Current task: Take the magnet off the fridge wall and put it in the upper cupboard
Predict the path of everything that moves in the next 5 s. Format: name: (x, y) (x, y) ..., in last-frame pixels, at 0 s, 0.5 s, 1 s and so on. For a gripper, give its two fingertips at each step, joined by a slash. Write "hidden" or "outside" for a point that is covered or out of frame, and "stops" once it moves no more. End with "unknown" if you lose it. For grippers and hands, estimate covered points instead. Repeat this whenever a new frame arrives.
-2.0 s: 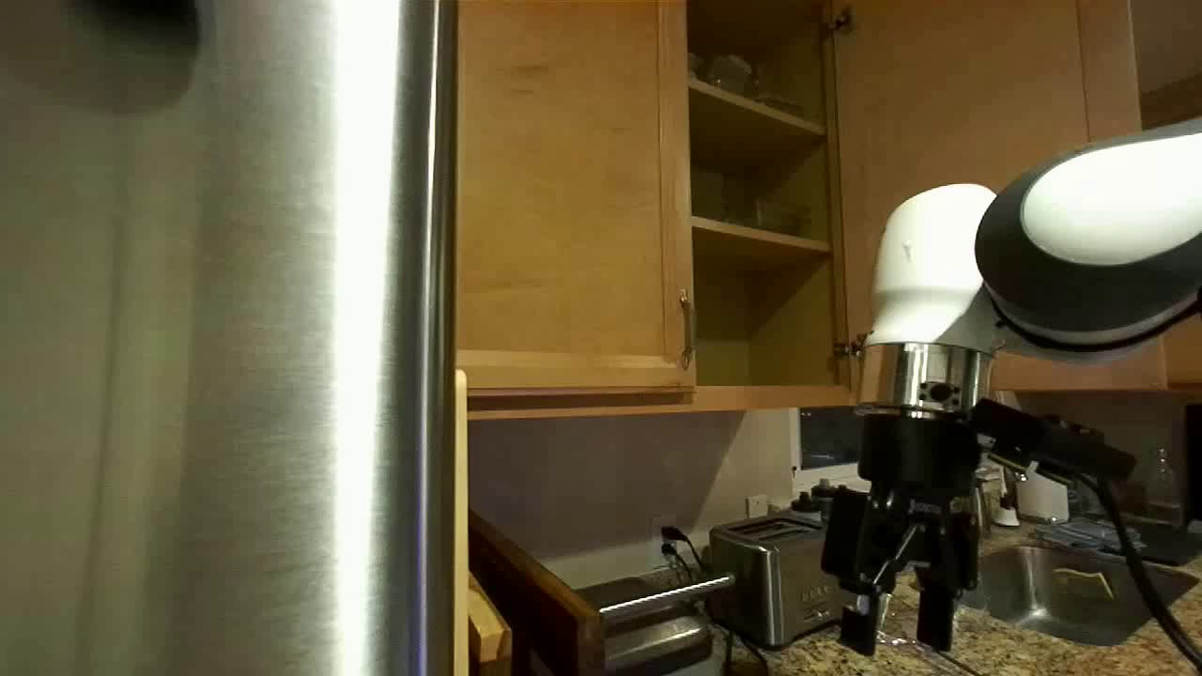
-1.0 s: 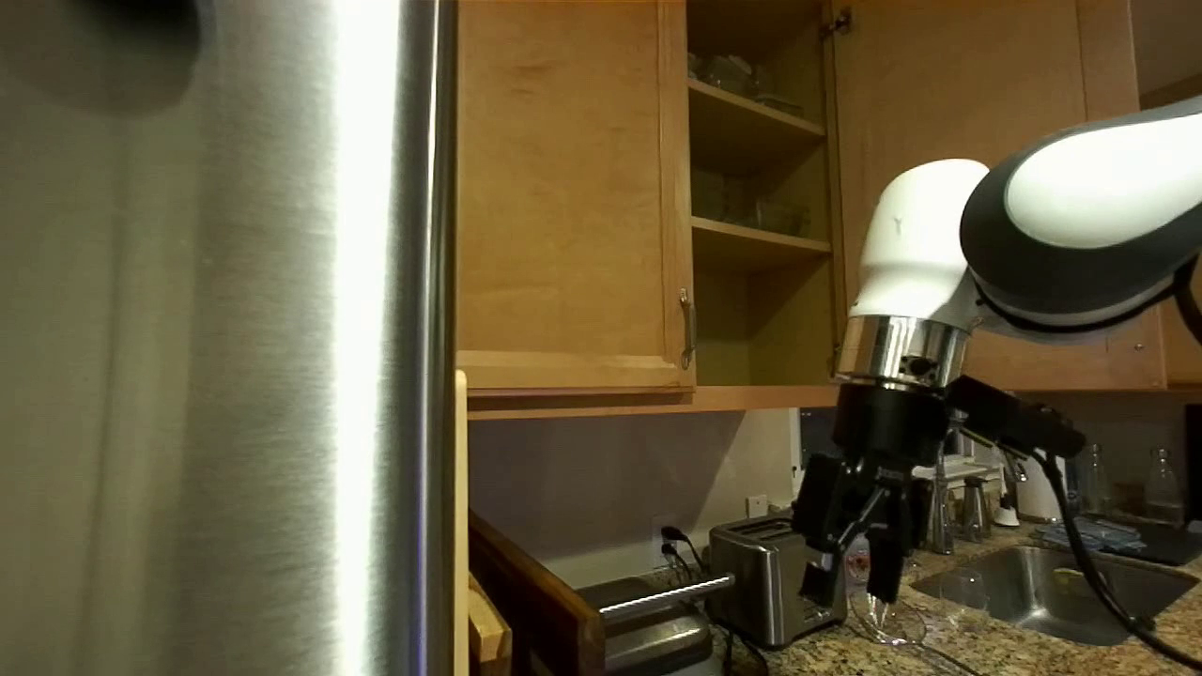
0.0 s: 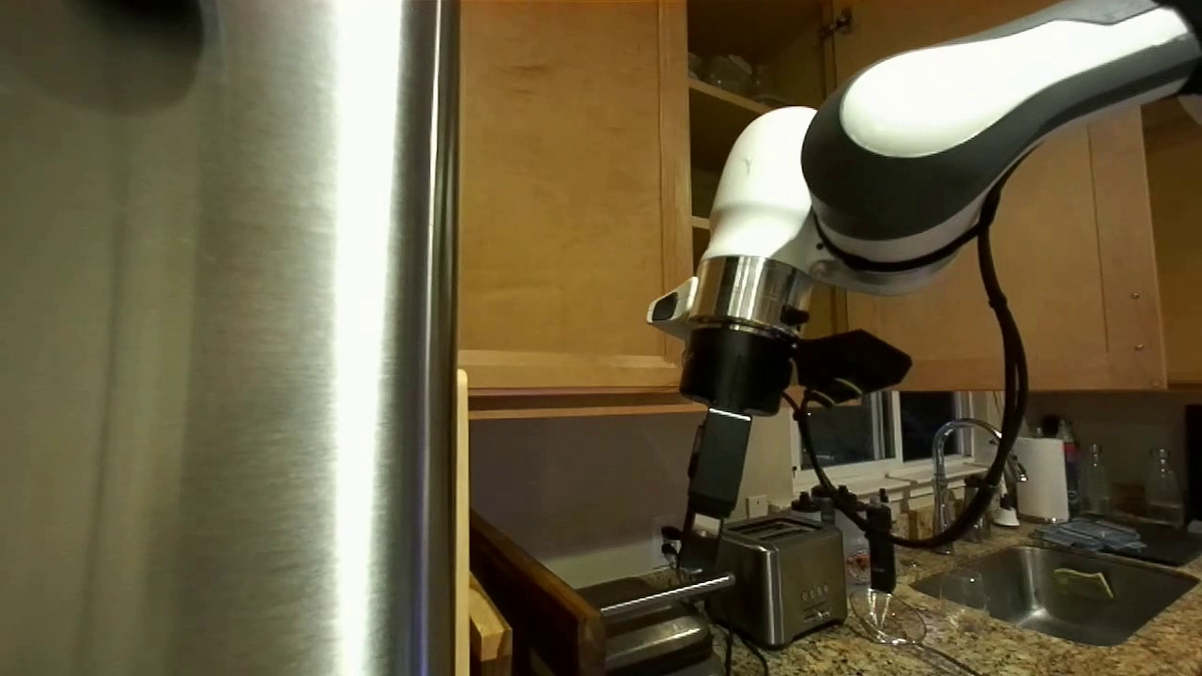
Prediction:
light wooden bar magnet: (462, 556) (462, 556) (462, 556) (462, 556) (462, 556) (462, 557) (467, 564) (495, 564) (594, 543) (679, 516) (695, 513)
gripper: (694, 549)/(694, 574) (688, 551)/(689, 578) (620, 528)/(646, 563) (521, 441)/(549, 461) (421, 413)/(442, 420) (424, 429)/(440, 433) (429, 438)/(442, 440) (465, 439)/(476, 441) (569, 426)/(577, 429) (641, 407)/(645, 409) (654, 404)/(655, 405)

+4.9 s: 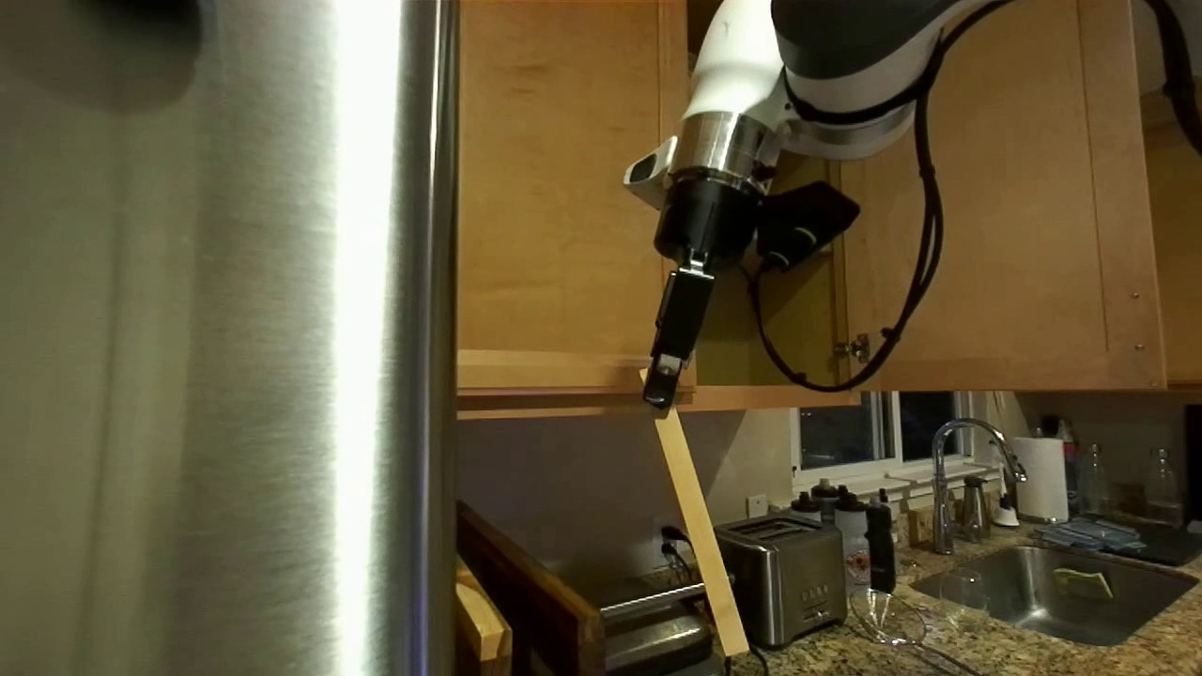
light wooden bar magnet: (695, 513) (695, 513) (695, 513) (721, 493) (760, 453) (801, 409) (797, 378) (789, 348) (781, 327) (759, 317) (742, 315)
gripper: (654, 404)/(655, 405) (654, 404)/(655, 405) (653, 405)/(655, 406) (677, 396)/(679, 399) (744, 382)/(749, 387) (766, 354)/(779, 360) (765, 311)/(783, 319) (766, 290)/(785, 298) (765, 292)/(783, 300) (744, 285)/(760, 293) (734, 287)/(750, 295)

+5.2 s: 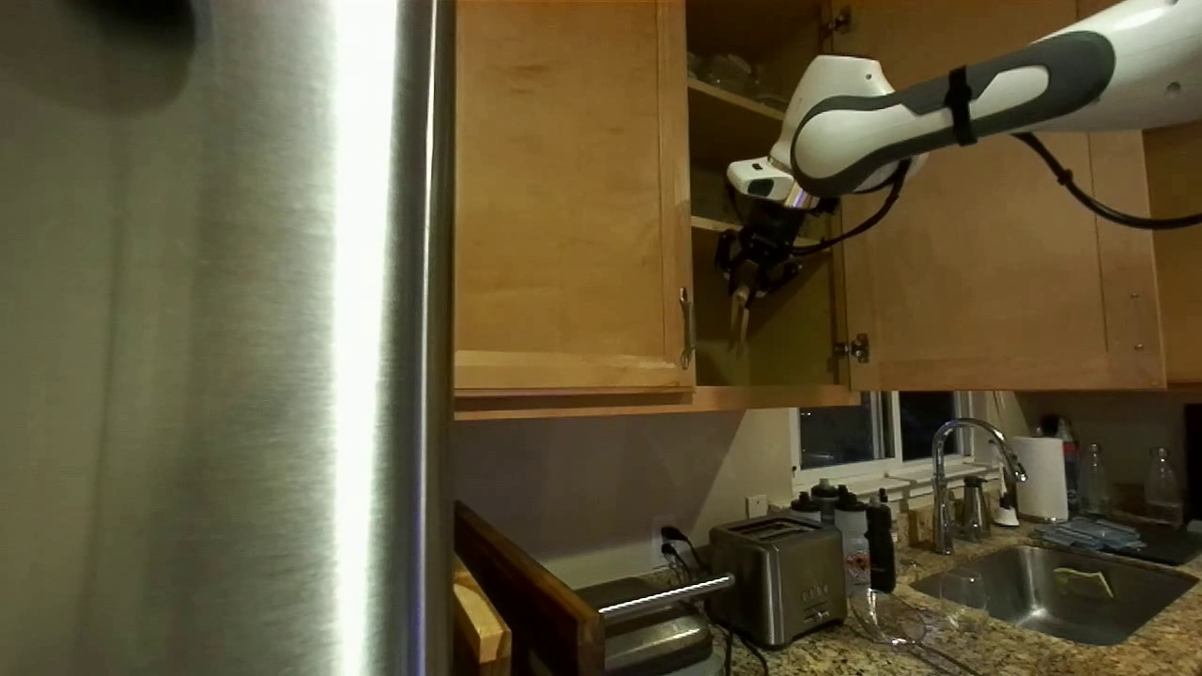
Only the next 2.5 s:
light wooden bar magnet: (738, 317) (732, 352) (726, 368) hidden hidden hidden
gripper: (733, 296)/(748, 305) (725, 333)/(740, 342) (717, 353)/(732, 361) (709, 345)/(733, 357) (720, 317)/(765, 337) (769, 318)/(828, 327)

